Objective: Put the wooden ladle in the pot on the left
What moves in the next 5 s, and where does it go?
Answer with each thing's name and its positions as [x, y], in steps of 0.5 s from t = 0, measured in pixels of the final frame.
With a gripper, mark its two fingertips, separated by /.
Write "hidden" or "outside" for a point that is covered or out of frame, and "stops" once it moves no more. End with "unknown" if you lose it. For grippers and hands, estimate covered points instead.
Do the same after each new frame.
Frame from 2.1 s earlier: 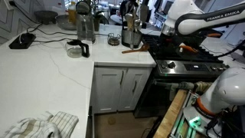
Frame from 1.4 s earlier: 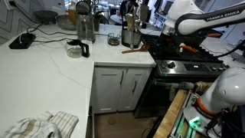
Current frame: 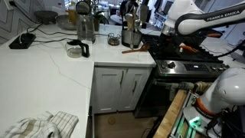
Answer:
gripper: [161, 52]/[154, 56] [161, 52]/[154, 56] [161, 52]/[154, 56] [159, 51]/[150, 53] [151, 47]/[141, 47] [146, 49]/[135, 47] [145, 50]/[134, 47] [141, 52]/[132, 48] [139, 53]/[131, 48] [138, 52]/[130, 47] [135, 53]/[129, 49]

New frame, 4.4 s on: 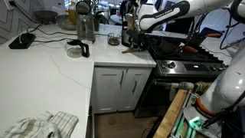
gripper: [139, 52]/[130, 47] [136, 53]/[129, 49] [134, 54]/[129, 51] [132, 53]/[130, 52] [131, 54]/[129, 53] [133, 51]/[131, 50] [139, 45]/[137, 43] [141, 44]/[139, 42] [139, 49]/[136, 48] [135, 55]/[133, 53] [133, 57]/[131, 55]

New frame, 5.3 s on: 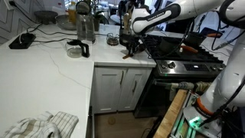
wooden ladle: [136, 51] [136, 51] [136, 51] [136, 51] [136, 50] [135, 49] [137, 47] [138, 45] [138, 44] [142, 40] [146, 36]
gripper: [132, 56]/[130, 55] [134, 56]/[127, 53] [134, 56]/[126, 52] [132, 57]/[124, 53] [128, 56]/[125, 54] [128, 56]/[125, 55] [130, 50]/[128, 48] [134, 45]/[131, 43] [139, 37]/[137, 36] [144, 32]/[142, 30] [148, 29]/[146, 27]

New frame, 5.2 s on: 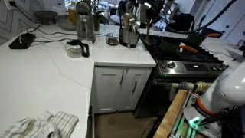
wooden ladle: [148, 34] [155, 30] [163, 25] [168, 26] [171, 33] [168, 37] [166, 41] stops
gripper: [151, 27]/[148, 25] [157, 19]/[155, 17] [165, 15]/[162, 14] [169, 17]/[166, 15] [170, 23]/[168, 22] [169, 29]/[167, 28] [167, 34]/[165, 32] [168, 36]/[165, 33] [171, 34]/[163, 29] [171, 34]/[160, 29] [171, 38]/[159, 37]

